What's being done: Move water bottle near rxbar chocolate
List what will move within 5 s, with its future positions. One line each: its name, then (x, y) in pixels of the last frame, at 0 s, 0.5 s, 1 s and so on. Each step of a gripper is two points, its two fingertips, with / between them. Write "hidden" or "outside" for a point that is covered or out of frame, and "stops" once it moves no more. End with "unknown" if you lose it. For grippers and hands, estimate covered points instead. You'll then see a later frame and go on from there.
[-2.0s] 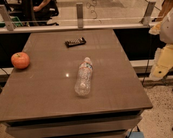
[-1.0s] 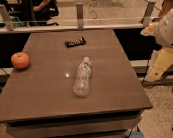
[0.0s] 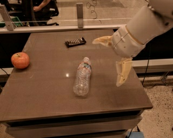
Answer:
clear plastic water bottle: (83, 77) (83, 77) (83, 77) (83, 77) (83, 77) (85, 75) (91, 67) (91, 66) (92, 62) (89, 52) (87, 46)
robot gripper: (92, 43)/(118, 86) (78, 52)/(111, 89) (69, 60)/(106, 88) (67, 64)/(102, 85) (71, 70)/(95, 84) (77, 72)/(93, 81) (84, 64)/(98, 73) (84, 63)/(99, 72) (84, 59)/(99, 67) (81, 51)/(95, 55) (80, 46)/(93, 49)

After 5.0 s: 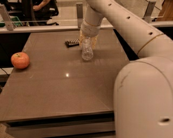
clear plastic water bottle: (87, 46) (88, 41) (88, 37) (87, 39) (86, 41) (87, 41) (88, 40) (93, 42) (95, 43) stops
robot gripper: (80, 46)/(93, 49) (82, 41)/(94, 43) (82, 37)/(94, 39) (80, 40)/(93, 42) (79, 42)/(92, 44) (79, 42)/(93, 44) (79, 41)/(94, 43) (74, 38)/(103, 43) (73, 36)/(106, 43) (75, 36)/(108, 43) (78, 33)/(112, 43)

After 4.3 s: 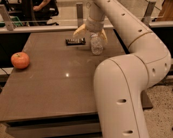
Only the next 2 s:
robot gripper: (74, 36)/(107, 43) (77, 34)/(111, 43) (80, 31)/(114, 42) (87, 27)/(120, 42) (101, 18)/(132, 44)

